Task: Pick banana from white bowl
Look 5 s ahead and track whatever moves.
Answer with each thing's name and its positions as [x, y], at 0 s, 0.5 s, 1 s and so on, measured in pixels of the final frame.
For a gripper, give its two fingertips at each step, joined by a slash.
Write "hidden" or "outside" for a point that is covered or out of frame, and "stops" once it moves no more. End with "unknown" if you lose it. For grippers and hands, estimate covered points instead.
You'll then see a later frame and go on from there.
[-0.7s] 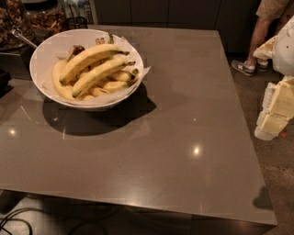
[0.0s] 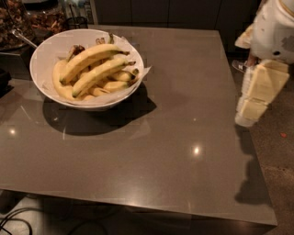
robot gripper: [243, 124]/[236, 44] [199, 109]/[196, 37] [179, 102]/[178, 33] [164, 97]/[163, 29] [132, 86]/[131, 24] [112, 77]/[111, 22] [99, 71]/[98, 22] [101, 74]/[100, 31] [103, 78]/[102, 41] [106, 83]/[104, 50] [107, 87]/[105, 56]

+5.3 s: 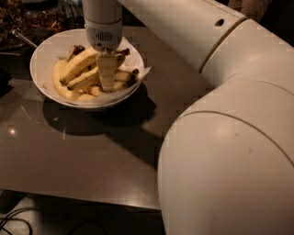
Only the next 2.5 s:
yellow banana: [98, 73] [100, 75] [101, 77] [101, 81] [104, 77] [106, 73]
robot gripper: [108, 90]/[106, 60] [109, 88]/[107, 66] [110, 87]/[108, 70] [111, 85]/[109, 72] [115, 80]/[114, 67] [119, 78]/[118, 65]

